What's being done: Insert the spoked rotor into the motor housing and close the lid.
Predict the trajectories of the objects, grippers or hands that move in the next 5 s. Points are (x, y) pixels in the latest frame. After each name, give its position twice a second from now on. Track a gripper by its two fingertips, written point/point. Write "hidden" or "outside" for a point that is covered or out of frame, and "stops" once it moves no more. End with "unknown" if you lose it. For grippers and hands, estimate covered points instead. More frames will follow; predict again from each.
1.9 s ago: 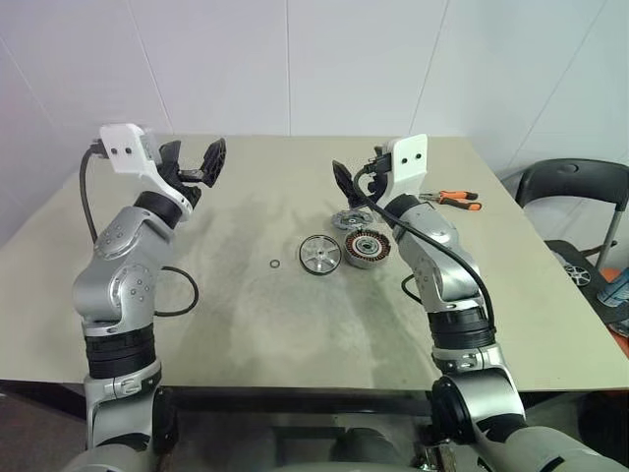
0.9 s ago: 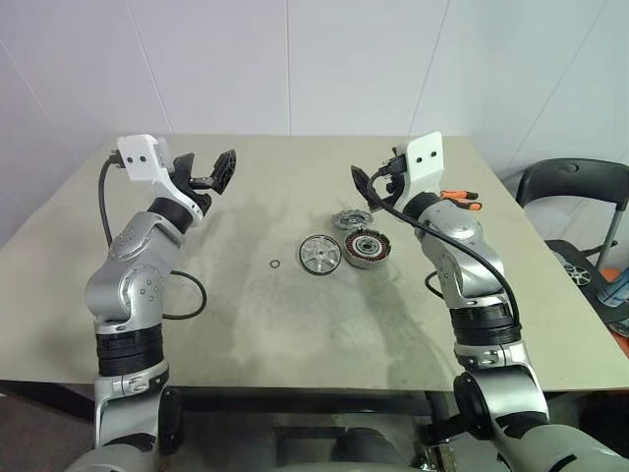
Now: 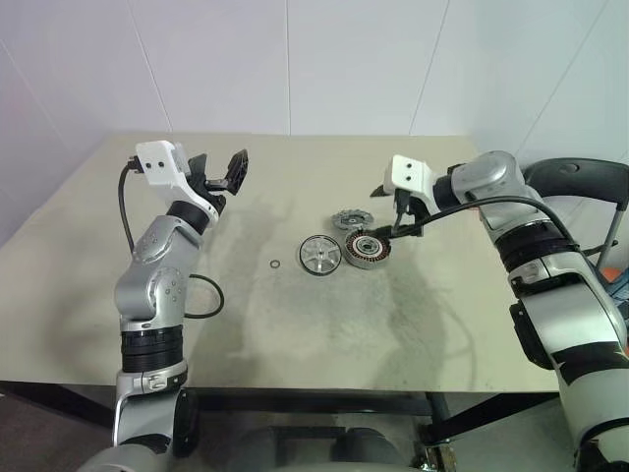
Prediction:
spoked rotor: (319, 255) (320, 255) (320, 255) (319, 255) (317, 256) (317, 256) (311, 265) stops
motor housing with copper coils: (367, 249) (367, 249) (366, 249) (365, 250) (362, 249) (361, 260) (352, 292) (349, 301) stops
grey motor lid: (352, 219) (353, 219) (351, 219) (350, 221) (343, 218) (349, 228) (338, 257) (337, 262) stops
left gripper: (205, 154)/(246, 149) (186, 167)/(226, 161) (180, 171)/(221, 163) (180, 172)/(221, 163) (180, 172)/(221, 163) (179, 172)/(220, 163) (184, 172)/(223, 164) (184, 172)/(223, 164) (181, 172)/(222, 164) (179, 172)/(219, 164) (176, 172)/(217, 163)
right gripper: (364, 235)/(371, 196) (372, 271)/(371, 233) (374, 281)/(371, 245) (371, 274)/(368, 251) (368, 266)/(367, 253) (366, 274)/(368, 262) (366, 309)/(365, 297) (358, 323)/(352, 300) (350, 325)/(339, 299) (320, 312)/(310, 287) (291, 300)/(280, 276)

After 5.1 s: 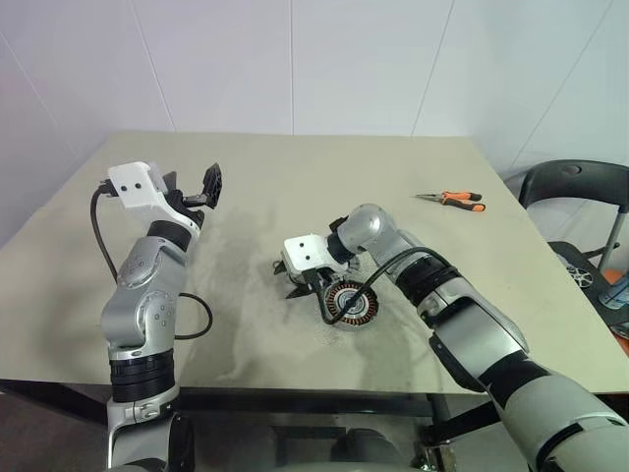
spoked rotor: (309, 268) (309, 269) (309, 270) (308, 270) (307, 268) (295, 264) (288, 264) (284, 265) (284, 265) (282, 268) (277, 269)
left gripper: (176, 172)/(216, 163) (177, 175)/(217, 167) (176, 179)/(217, 170) (176, 179)/(216, 170) (175, 180)/(216, 171) (176, 180)/(217, 171) (177, 180)/(217, 171) (176, 180)/(216, 171) (173, 180)/(214, 170) (180, 183)/(220, 175) (184, 191)/(221, 187)
right gripper: (285, 298)/(274, 273) (306, 284)/(292, 263) (322, 284)/(308, 267) (321, 285)/(310, 270) (316, 284)/(309, 271) (303, 282)/(296, 269) (294, 279)/(287, 267) (287, 282)/(279, 266) (282, 290)/(273, 267) (285, 289)/(278, 269) (284, 290)/(278, 271)

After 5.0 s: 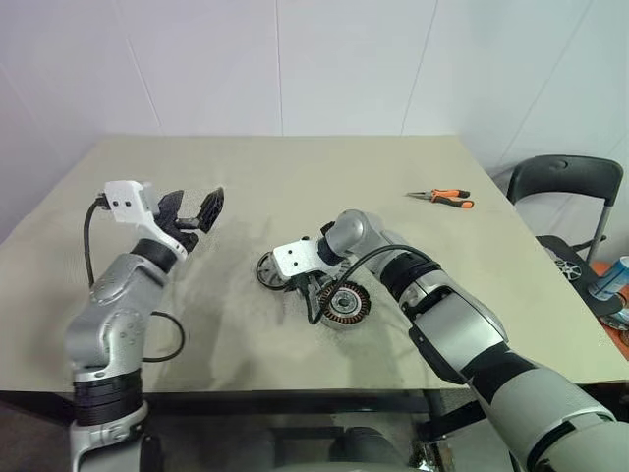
spoked rotor: (277, 269) (278, 269) (277, 269) (271, 269) (272, 265) (314, 270) (356, 275) (391, 278) stops
left gripper: (184, 191)/(221, 187) (200, 201)/(236, 204) (203, 201)/(240, 202) (203, 203)/(239, 203) (203, 204)/(239, 203) (207, 207)/(242, 209) (211, 211)/(244, 216) (196, 216)/(228, 222) (172, 250)/(203, 249) (142, 244)/(177, 242) (113, 238)/(151, 236)
right gripper: (284, 290)/(278, 271) (278, 289)/(273, 270) (283, 290)/(278, 272) (292, 297)/(279, 276) (283, 287)/(280, 270) (326, 294)/(322, 277) (369, 301)/(364, 284) (410, 304)/(404, 287) (364, 244)/(366, 229) (348, 251)/(351, 236) (333, 257)/(336, 243)

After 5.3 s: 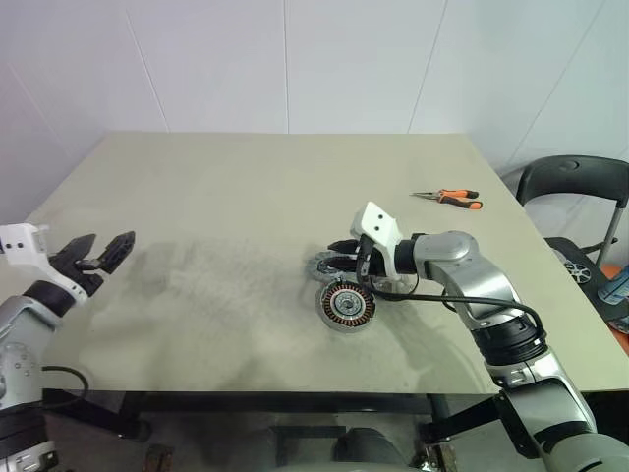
motor housing with copper coils: (347, 305) (346, 305) (348, 306) (349, 306) (351, 302) (362, 303) (366, 308) (356, 306) (339, 306) (330, 306) (327, 306)
grey motor lid: (331, 266) (330, 266) (332, 267) (332, 267) (359, 263) (376, 259) (363, 266) (350, 268) (330, 268) (321, 267) (320, 266)
left gripper: (95, 234)/(135, 232) (154, 239)/(188, 239) (182, 238)/(214, 239) stops
right gripper: (323, 262)/(327, 247) (364, 293)/(361, 275) (382, 318)/(375, 300) (380, 322)/(375, 301) (375, 322)/(373, 302) (384, 323)/(382, 306) (391, 328)/(389, 309) (381, 325)/(380, 306) (364, 323)/(362, 309) (356, 320)/(353, 308) (360, 317)/(356, 303)

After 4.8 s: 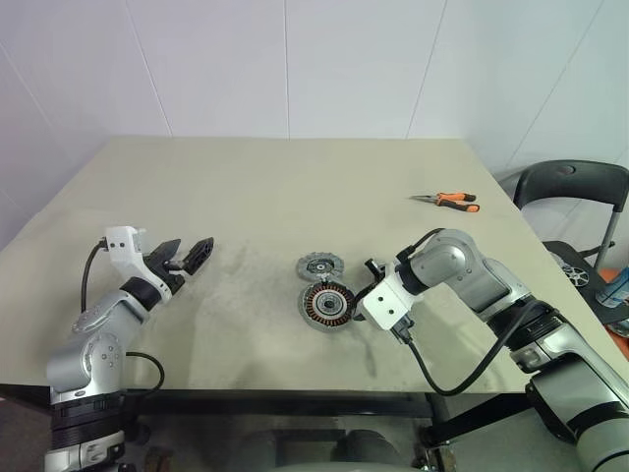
spoked rotor: (395, 281) (394, 281) (393, 281) (394, 281) (394, 281) (394, 280) (376, 275) (358, 269) (346, 252) (336, 233) (329, 225)
left gripper: (181, 239)/(213, 238) (181, 238)/(214, 236) (182, 237)/(214, 236) (183, 238)/(215, 237) (185, 239)/(217, 238) (187, 241)/(219, 241) (188, 238)/(220, 238) (189, 236)/(220, 235) (225, 223)/(256, 231) (268, 212)/(297, 229) (292, 209)/(318, 241)
right gripper: (354, 319)/(350, 306) (379, 312)/(374, 295) (405, 306)/(398, 285) (402, 306)/(397, 285) (398, 302)/(394, 285) (399, 299)/(395, 285) (374, 289)/(374, 279) (350, 279)/(353, 272) (335, 258)/(340, 254) (324, 239)/(330, 235) (317, 230)/(324, 227)

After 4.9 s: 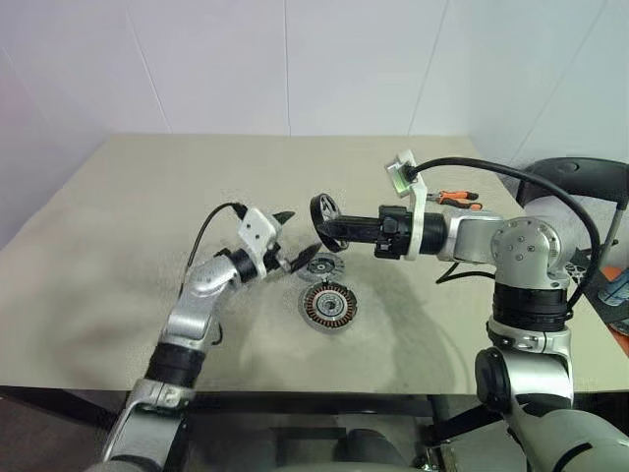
left gripper: (295, 212)/(322, 244) (279, 196)/(300, 230) (292, 211)/(313, 245) (305, 203)/(321, 235) (307, 207)/(317, 223) (313, 201)/(319, 212) (314, 203)/(320, 213) (312, 205)/(318, 213) (310, 207)/(317, 214) (309, 209)/(316, 216) (308, 212)/(316, 218)

